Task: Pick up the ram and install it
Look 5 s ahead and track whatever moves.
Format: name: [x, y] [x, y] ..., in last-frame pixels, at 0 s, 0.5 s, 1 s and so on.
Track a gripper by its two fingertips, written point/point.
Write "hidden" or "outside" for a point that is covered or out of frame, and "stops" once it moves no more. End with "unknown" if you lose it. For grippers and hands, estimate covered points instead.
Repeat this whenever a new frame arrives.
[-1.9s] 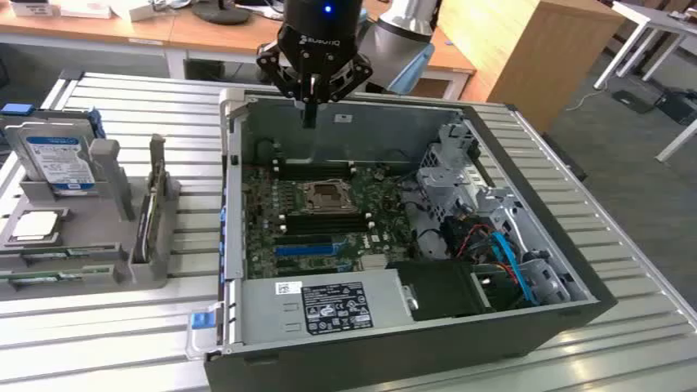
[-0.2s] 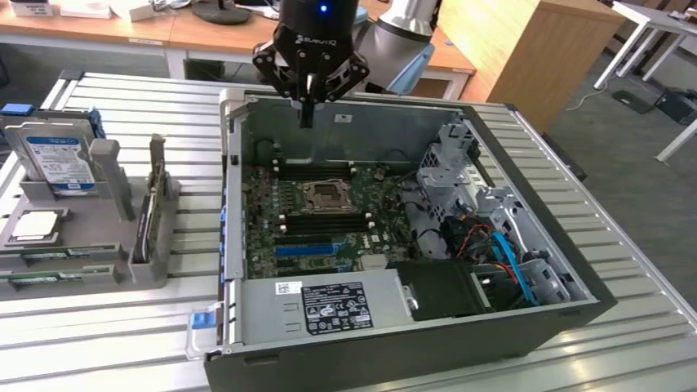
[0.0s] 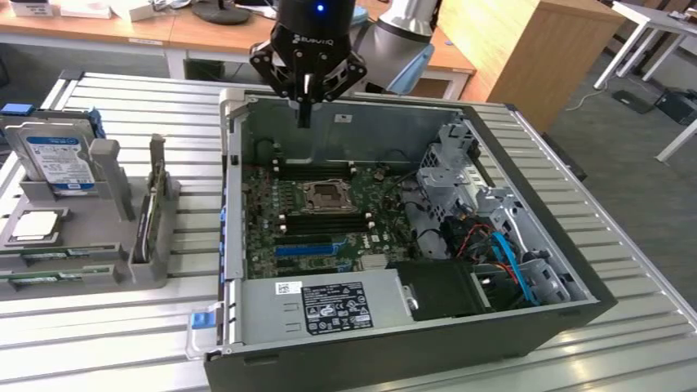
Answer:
black two-finger gripper: [301, 127]/[307, 127] [293, 127]/[299, 127] [284, 126]/[291, 126] [276, 126]/[282, 126] [266, 126]/[273, 126] [255, 125]/[262, 125] [244, 125]/[250, 125] [232, 124]/[238, 124] [219, 124]/[226, 124] [206, 124]/[213, 124] [193, 123]/[201, 123]

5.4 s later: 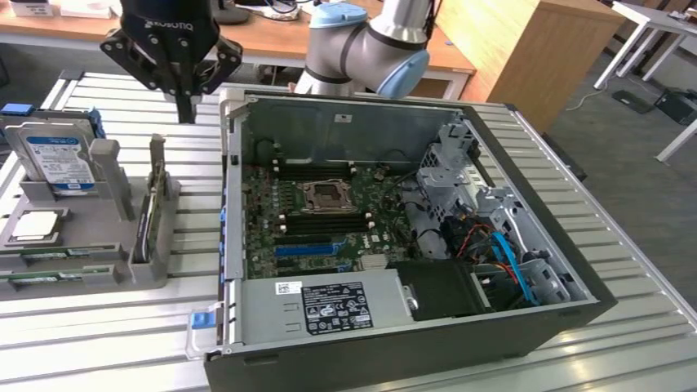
black two-finger gripper: [183, 123]/[191, 123] [170, 122]/[177, 122] [156, 122]/[164, 122] [143, 121]/[150, 121] [127, 121]/[135, 121] [111, 120]/[119, 120] [94, 120]/[102, 120] [77, 119]/[86, 119] [59, 118]/[69, 118] [43, 117]/[53, 117] [28, 117]/[38, 117]

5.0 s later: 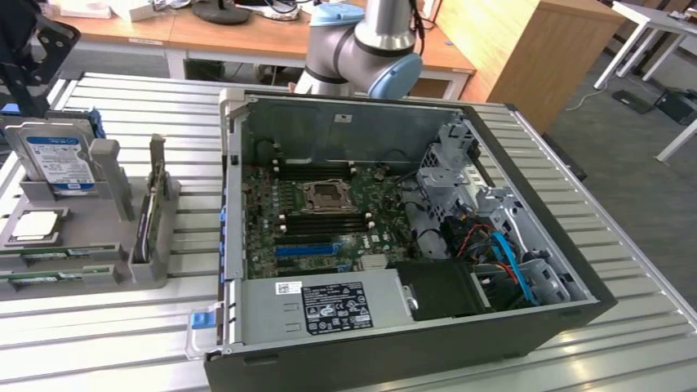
black two-finger gripper: [28, 117]/[38, 117] [25, 117]/[34, 117] [21, 118]/[31, 118] [17, 119]/[27, 119] [14, 121]/[23, 121] [11, 125]/[21, 125] [9, 128]/[19, 128] stops

